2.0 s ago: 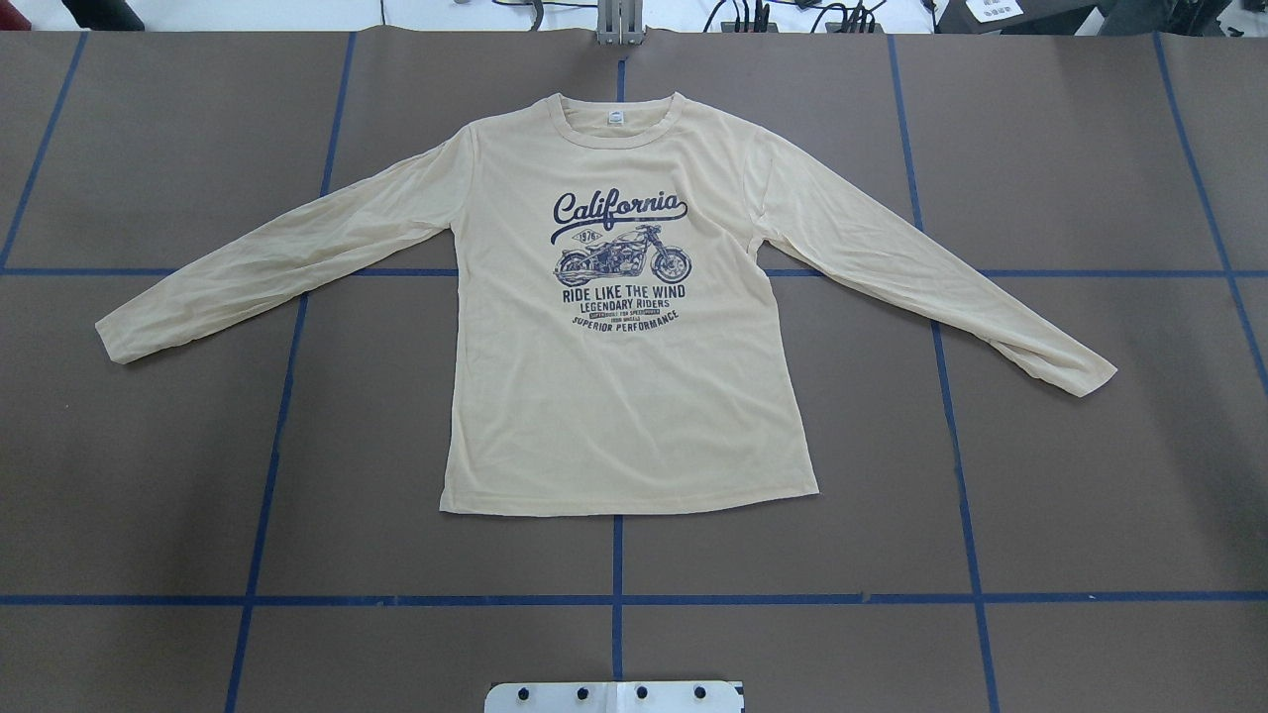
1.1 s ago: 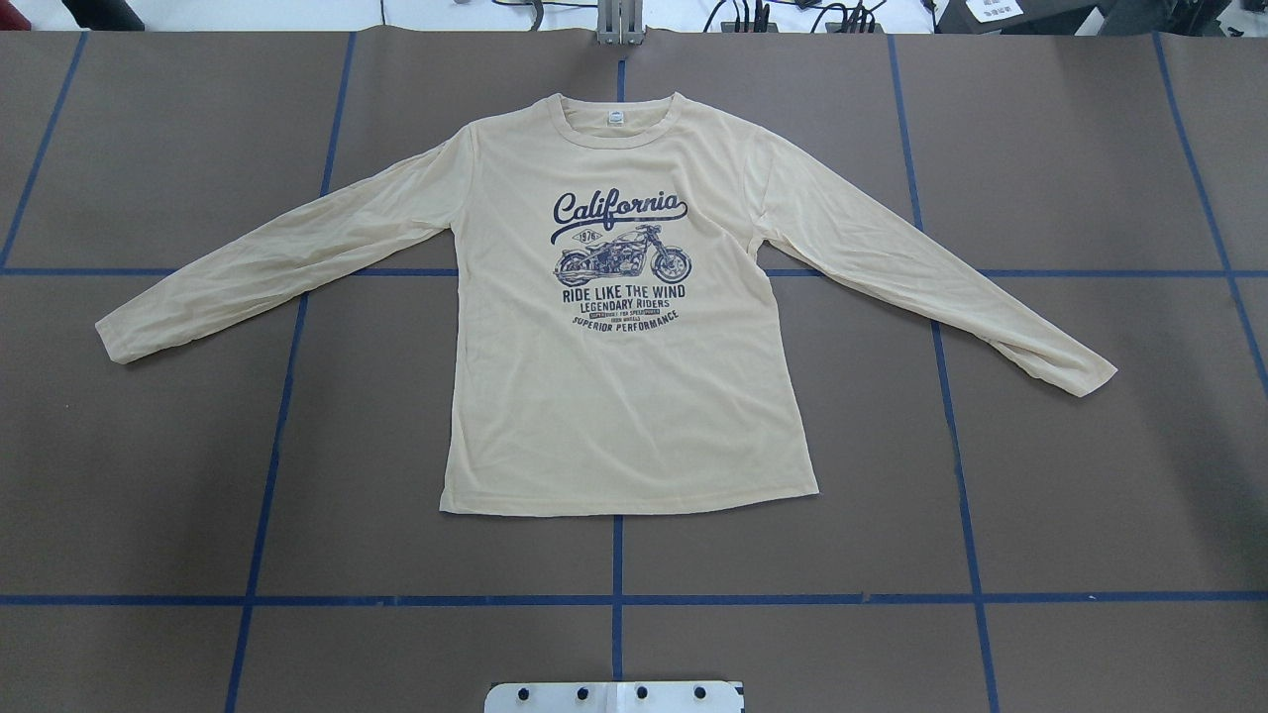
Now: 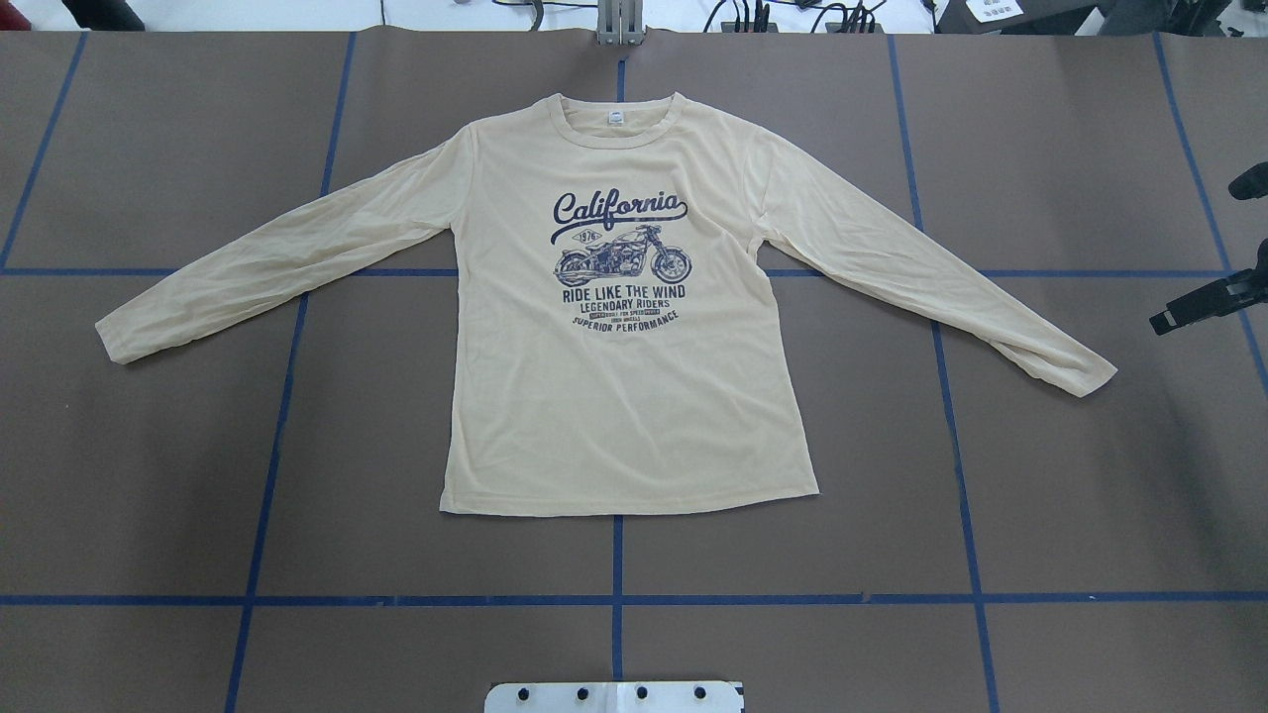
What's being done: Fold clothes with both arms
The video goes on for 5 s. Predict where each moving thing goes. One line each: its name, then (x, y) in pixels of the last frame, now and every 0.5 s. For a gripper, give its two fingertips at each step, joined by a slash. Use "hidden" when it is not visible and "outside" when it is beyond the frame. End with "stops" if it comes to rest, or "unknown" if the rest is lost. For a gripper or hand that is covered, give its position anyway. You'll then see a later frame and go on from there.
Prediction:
cream long-sleeve printed shirt: (612, 299) (612, 299) (612, 299) (612, 299) (612, 299) (612, 299) (612, 299) (608, 298) (601, 297) (590, 295) (577, 293)
robot's right gripper: (1156, 325)/(1213, 308) (1094, 363)/(1151, 346) (1091, 373)/(1147, 356) (1090, 380)/(1143, 365) (1087, 390)/(1132, 376) (1086, 386)/(1116, 377) (1090, 370)/(1092, 370) (1080, 325)/(1081, 324) (996, 223)/(997, 223) (854, 136)/(855, 136) (635, 38)/(637, 39)

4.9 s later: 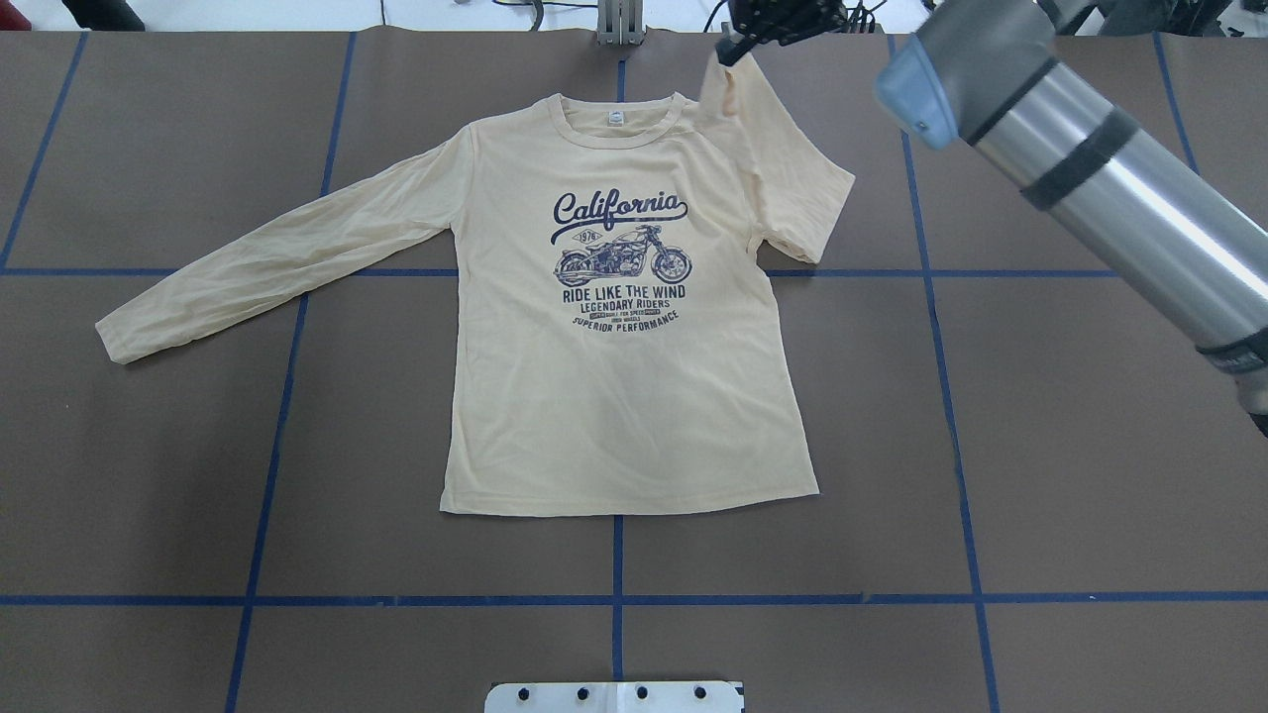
robot's left gripper: outside outside outside outside outside outside outside (25, 275)/(91, 267) (90, 329)/(156, 317) (82, 349)/(150, 339) (77, 355)/(140, 348)
robot's right gripper: (713, 58)/(714, 59) (494, 47)/(496, 47) (466, 126)/(468, 126) (459, 163)/(462, 162) (416, 143)/(477, 150) (437, 148)/(516, 164) (556, 195)/(635, 201) (762, 239)/(843, 229) (949, 255)/(1029, 232) (1019, 265)/(1096, 244) (1023, 266)/(1100, 246)

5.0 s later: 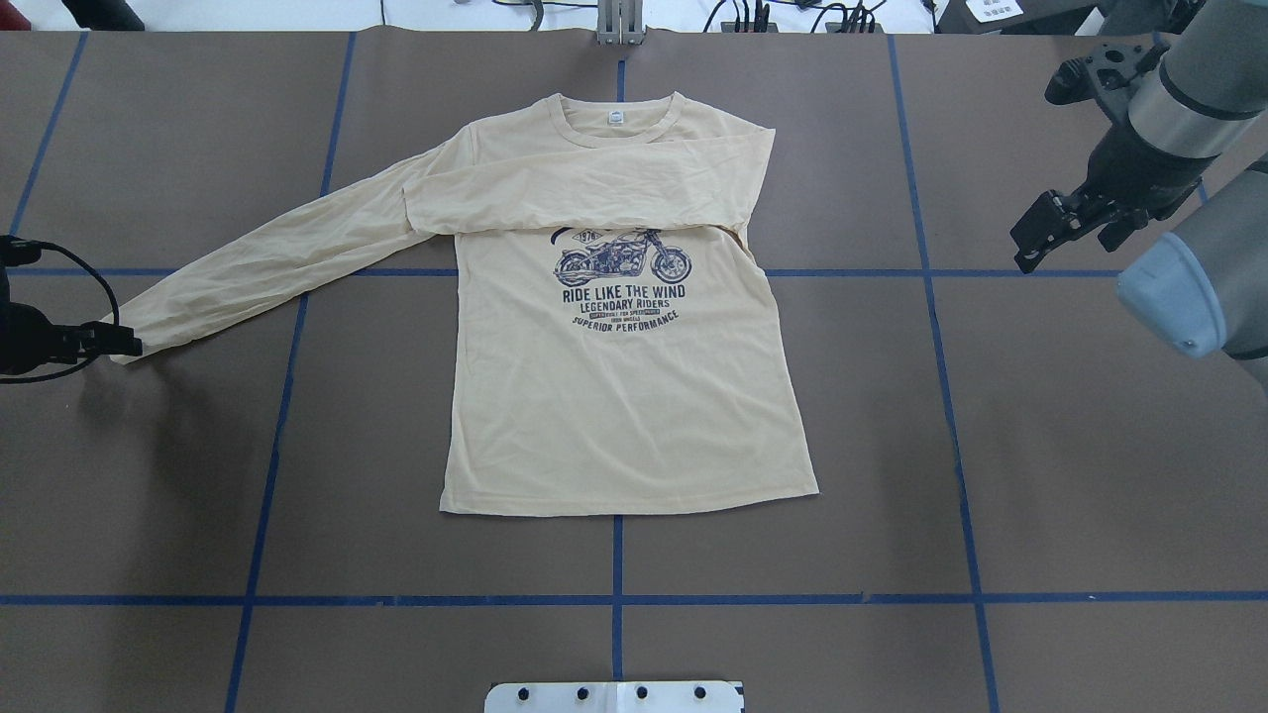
cream long-sleeve printed shirt: (569, 299) (569, 299) (569, 299) (569, 299) (572, 299) (585, 301) (601, 304) (618, 307) stops
robot's left gripper: (77, 355)/(140, 348) (87, 353)/(142, 347) (95, 353)/(142, 348) (115, 352)/(131, 350) (137, 342)/(139, 342) (198, 283)/(199, 283) (341, 174)/(342, 173) (553, 92)/(554, 91) (644, 144)/(645, 142) (688, 199)/(689, 198) (739, 274)/(741, 273)
robot's right gripper: (1023, 266)/(1100, 246) (1022, 265)/(1099, 245) (1022, 265)/(1099, 245) (1023, 264)/(1100, 244) (1029, 262)/(1107, 243) (1068, 276)/(1148, 257) (1105, 297)/(1188, 276) (1114, 303)/(1198, 283) stops

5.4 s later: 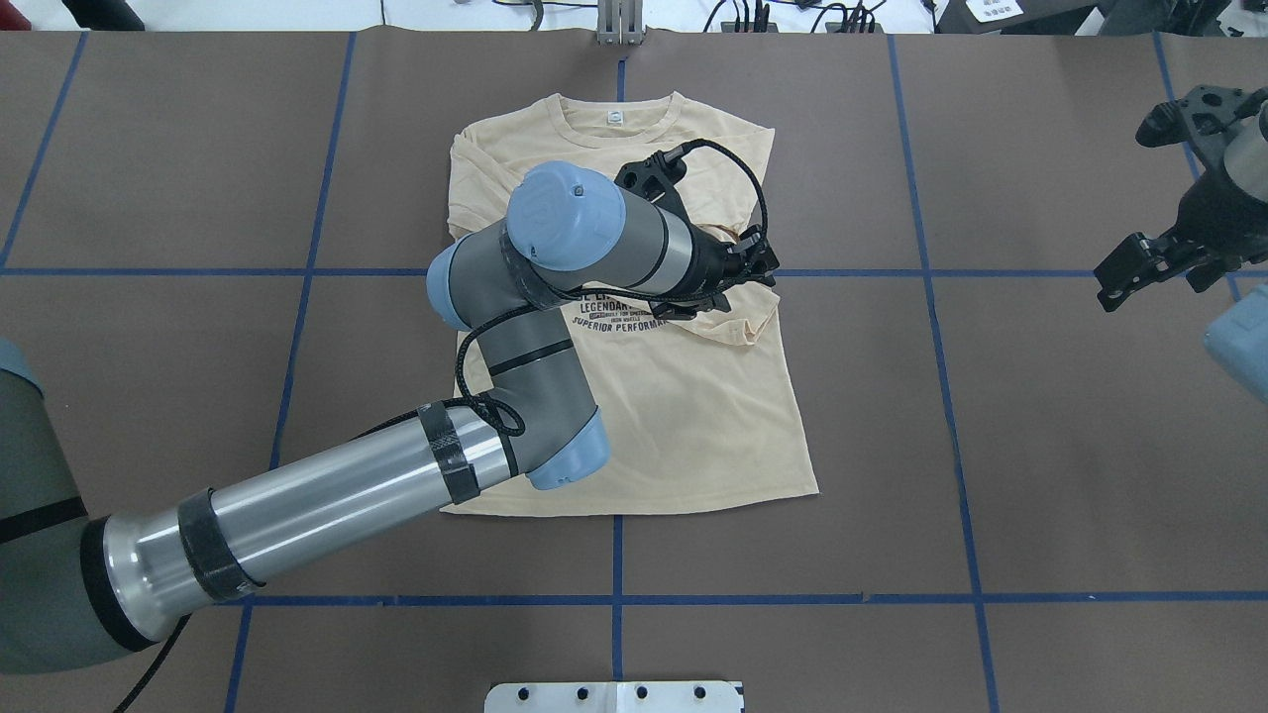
robot's left gripper: (734, 299)/(765, 280) (684, 309)/(748, 272) (575, 327)/(640, 291) (499, 342)/(568, 303) (491, 342)/(562, 302) (491, 341)/(562, 302) (490, 341)/(560, 302) (487, 341)/(558, 302) (486, 340)/(556, 301) (484, 340)/(555, 301) (464, 373)/(534, 337)
robot's right gripper: (1108, 304)/(1191, 286) (1079, 298)/(1156, 281) (956, 329)/(1030, 319) (838, 409)/(910, 400) (784, 441)/(855, 431) (781, 462)/(848, 452) (778, 479)/(839, 468) (778, 488)/(819, 482) (781, 489)/(809, 485) (791, 484)/(792, 484) (788, 473)/(790, 472)

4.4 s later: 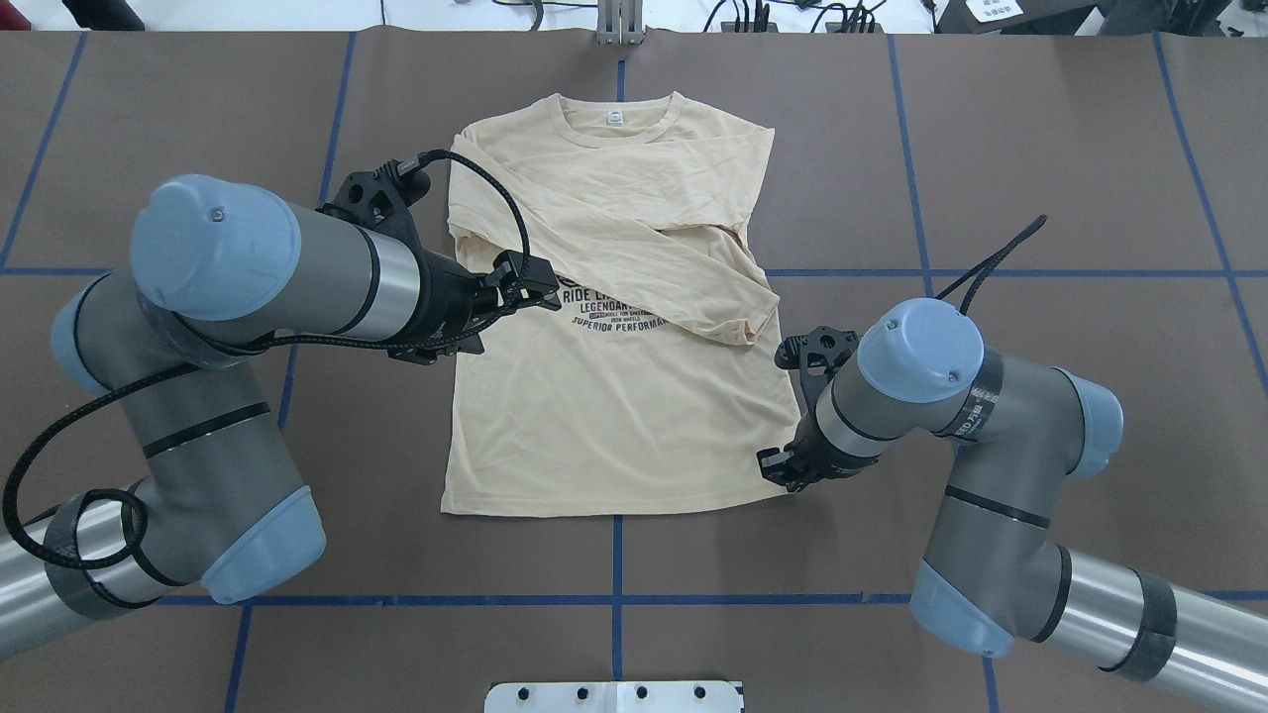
cream long-sleeve printed shirt: (620, 311) (619, 309) (617, 308) (615, 306) (614, 305) (614, 305) (614, 305) (613, 302) (614, 304) (626, 330) (644, 373)
robot's left gripper: (484, 340)/(555, 301) (468, 363)/(538, 326) (434, 458)/(507, 431) (412, 498)/(481, 476) (416, 498)/(470, 482) (430, 500)/(467, 489) (435, 508)/(472, 498) (445, 509)/(465, 503) (457, 505)/(459, 505) (456, 507)/(458, 507) (453, 586)/(455, 585)
robot's right gripper: (791, 484)/(792, 484) (788, 475)/(790, 474) (788, 460)/(790, 460) (789, 449)/(790, 449) (790, 441)/(792, 441) (791, 440)/(792, 440) (791, 440)/(793, 440) (792, 440)/(794, 440) (792, 440)/(793, 440) (813, 461)/(814, 461) (874, 544)/(875, 544)

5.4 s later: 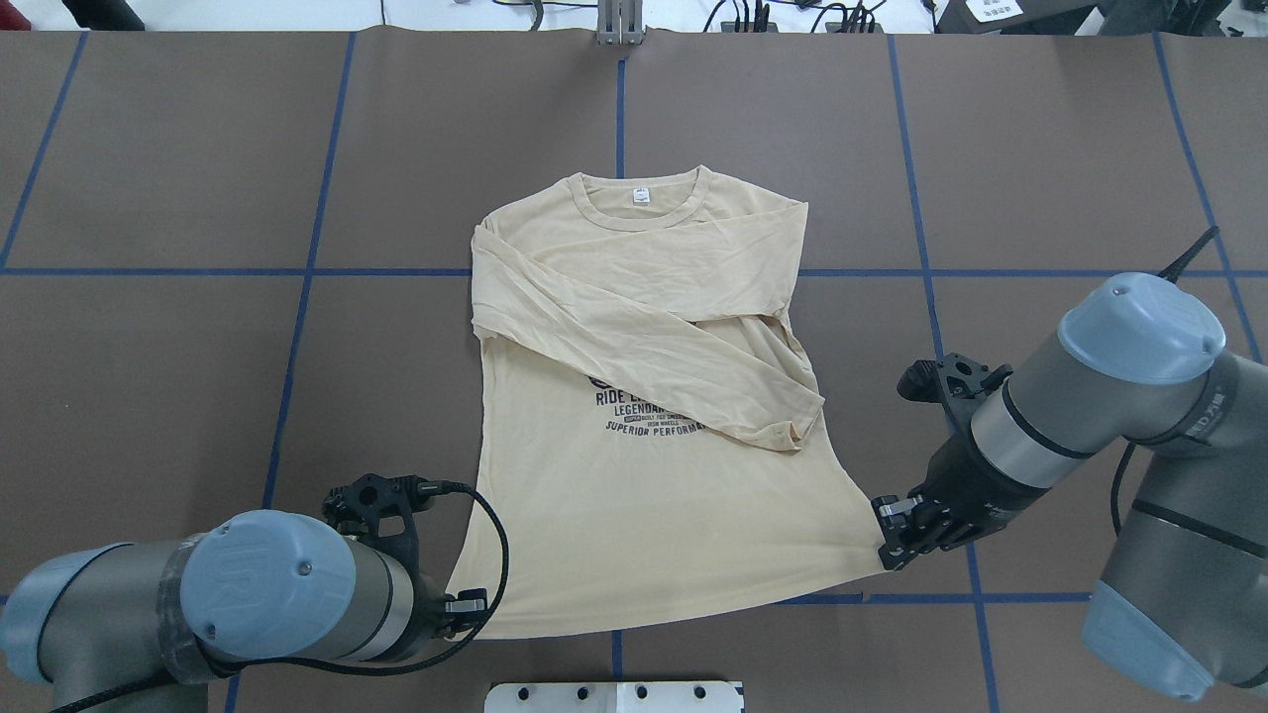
cream long-sleeve printed shirt: (656, 412) (645, 344) (646, 307) (644, 293) (641, 279) (633, 262) (635, 257) (642, 250) stops
robot's left gripper: (448, 621)/(450, 621) (463, 486)/(465, 486) (454, 303)/(456, 303) (469, 225)/(470, 224) (471, 198)/(473, 198) (439, 163)/(441, 162) (451, 185)/(453, 184) (463, 188)/(464, 187) (462, 186)/(464, 185) (460, 167)/(462, 167) (451, 158)/(453, 158)
robot's right gripper: (885, 557)/(887, 557) (855, 417)/(856, 417) (824, 276)/(825, 276) (772, 194)/(774, 194) (764, 180)/(766, 180) (772, 178)/(773, 179) (790, 159)/(791, 159) (807, 142)/(809, 142) (802, 152)/(803, 152) (799, 161)/(800, 162) (801, 164)/(802, 164)

